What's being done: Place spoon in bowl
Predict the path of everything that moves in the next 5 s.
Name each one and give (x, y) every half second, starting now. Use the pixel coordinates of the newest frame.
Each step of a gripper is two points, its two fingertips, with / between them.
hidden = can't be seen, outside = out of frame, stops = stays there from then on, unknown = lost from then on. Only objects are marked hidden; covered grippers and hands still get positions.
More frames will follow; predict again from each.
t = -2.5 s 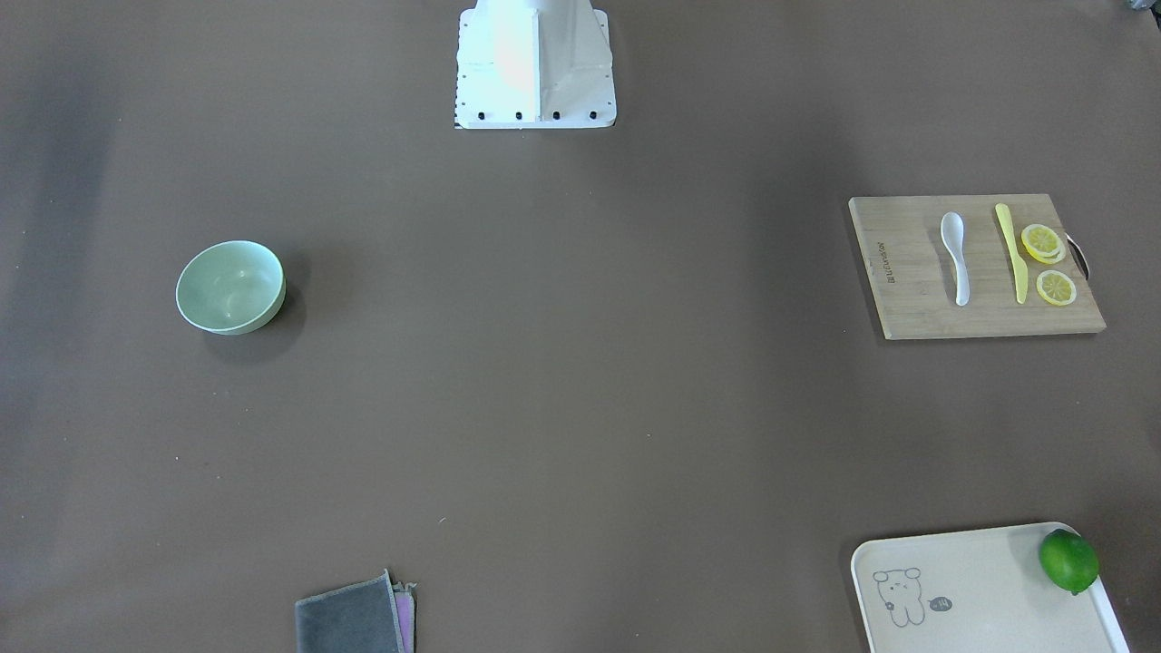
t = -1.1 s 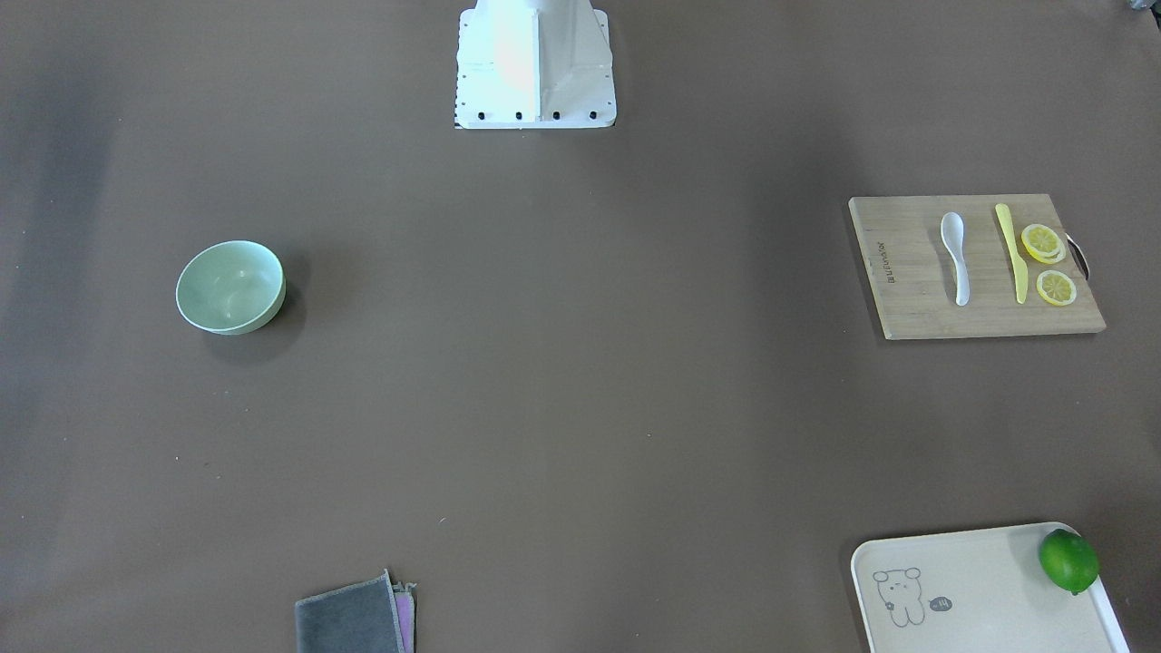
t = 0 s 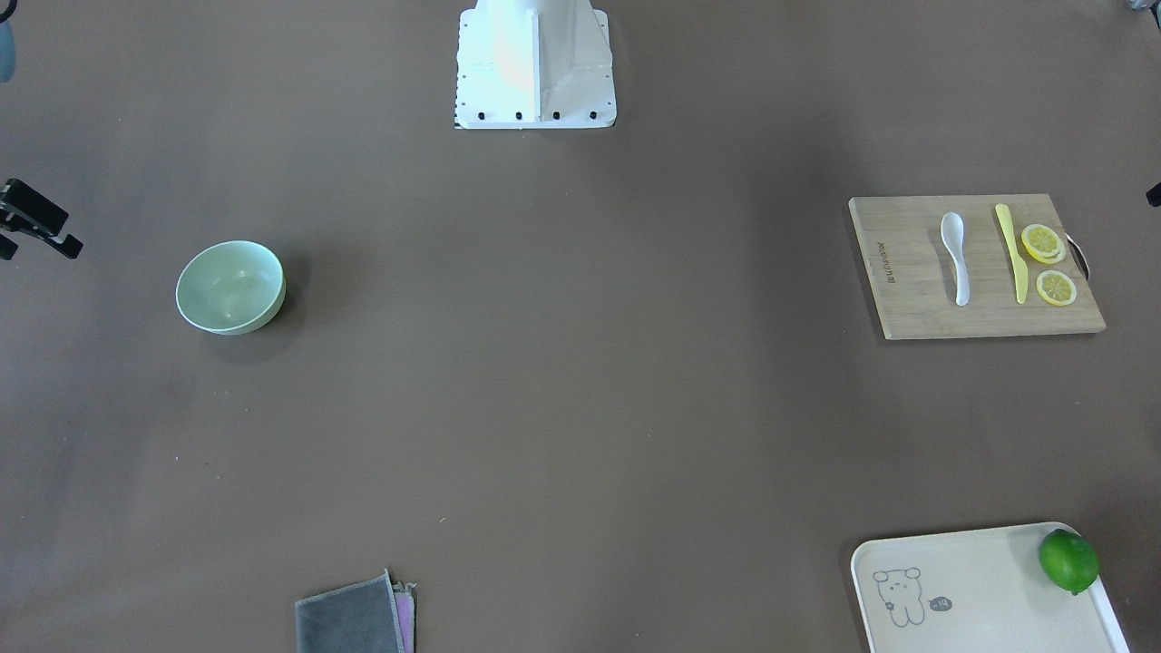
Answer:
pale green bowl: (230, 287) (230, 287) (230, 287) (239, 286) (281, 284) (323, 282) (387, 267) (460, 246) (525, 228) (542, 221) (559, 215)
robot's left gripper: outside/(1153, 202) outside/(1149, 207) outside/(1150, 208) outside/(1149, 209) (1157, 243)/(1092, 232) (1091, 263)/(1026, 257) (1022, 287)/(962, 283) (998, 296)/(942, 292) (992, 301)/(941, 296) (988, 299)/(943, 295) (991, 288)/(947, 285)
robot's right gripper: (77, 253)/(16, 255) (164, 285)/(104, 287) (190, 288)/(139, 291) (198, 288)/(166, 290) (197, 288)/(194, 288) (256, 285)/(253, 285) (363, 270)/(361, 270) (444, 244)/(441, 244) (482, 223)/(480, 223) (508, 210)/(505, 210) (515, 209)/(512, 209)

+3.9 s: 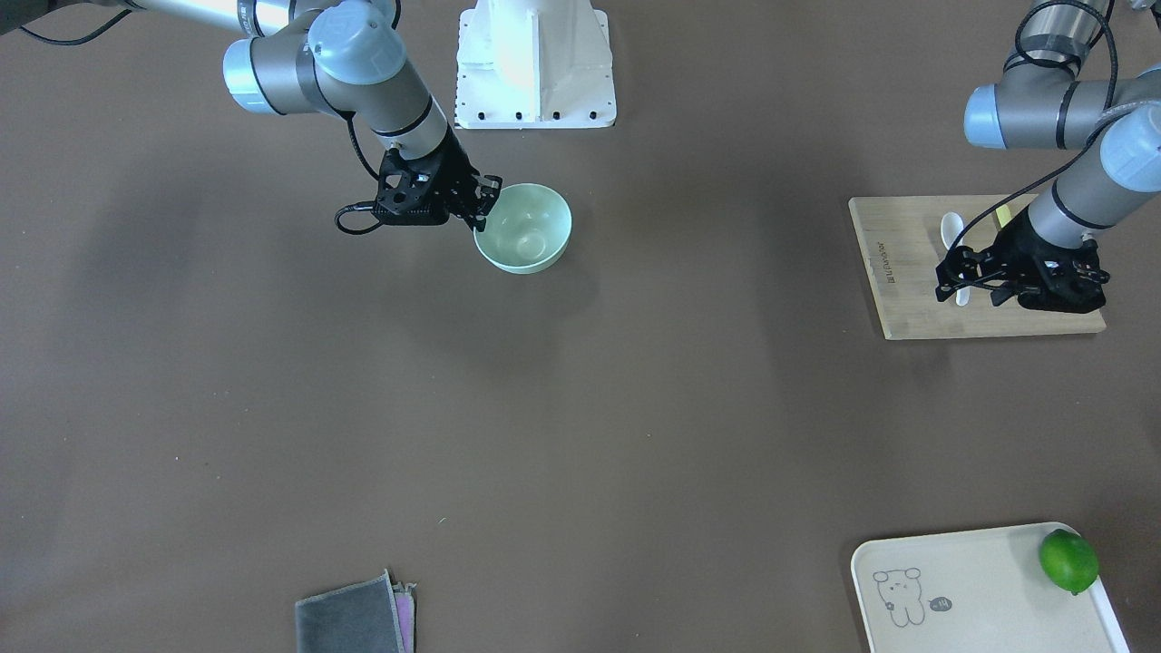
pale green bowl: (522, 229) (539, 222) (556, 216) stops
white spoon: (956, 254) (956, 254) (956, 254) (956, 254) (951, 253) (879, 247) (807, 240) (735, 234) (661, 226) (587, 218) (567, 223)
robot's left gripper: (992, 300)/(940, 295) (988, 300)/(943, 296) (991, 291)/(947, 287) (986, 279)/(942, 275) (975, 275)/(948, 273) (957, 273)/(947, 272) (901, 268)/(890, 264) (741, 257)/(730, 253) (599, 229)/(588, 226) (576, 225)/(565, 223) (586, 226)/(541, 215)
robot's right gripper: (478, 226)/(476, 226) (504, 212)/(502, 212) (515, 209)/(512, 209) (524, 212)/(501, 211) (522, 200)/(463, 199) (485, 194)/(424, 192) (392, 200)/(329, 198) (284, 218)/(216, 221) (183, 236)/(110, 242) (136, 239)/(62, 244) (129, 234)/(54, 239)

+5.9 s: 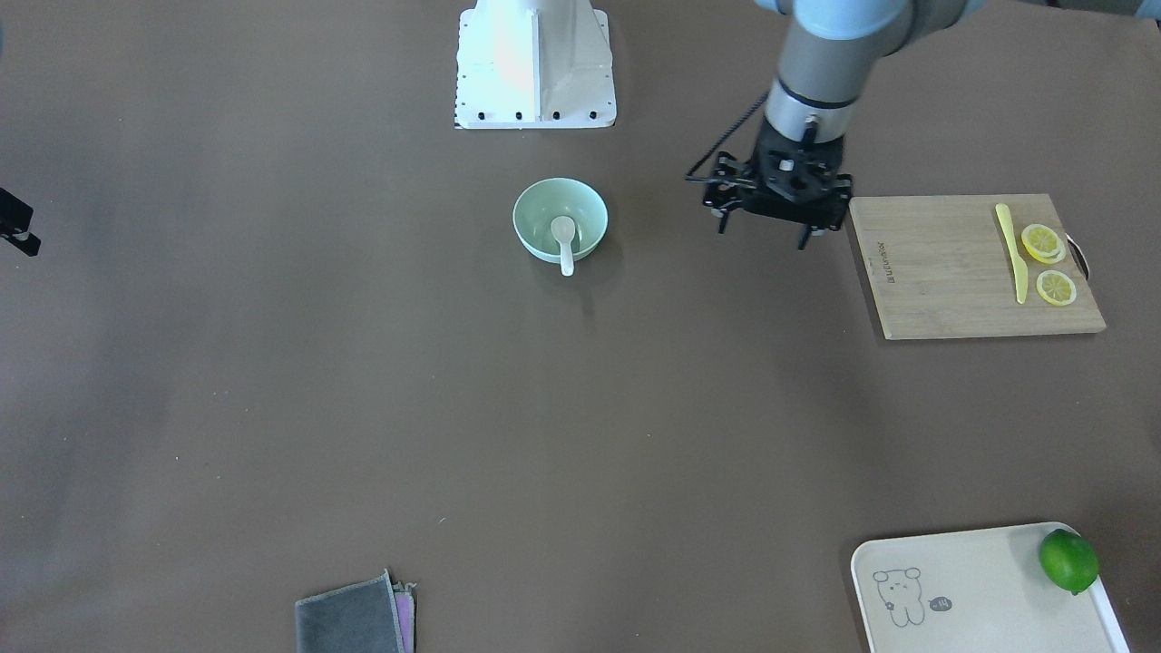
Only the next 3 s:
robot's left gripper: (796, 246)/(725, 231) (1060, 245)/(979, 221) outside/(1159, 195) outside outside outside outside
robot's right gripper: (33, 250)/outside outside outside outside stops

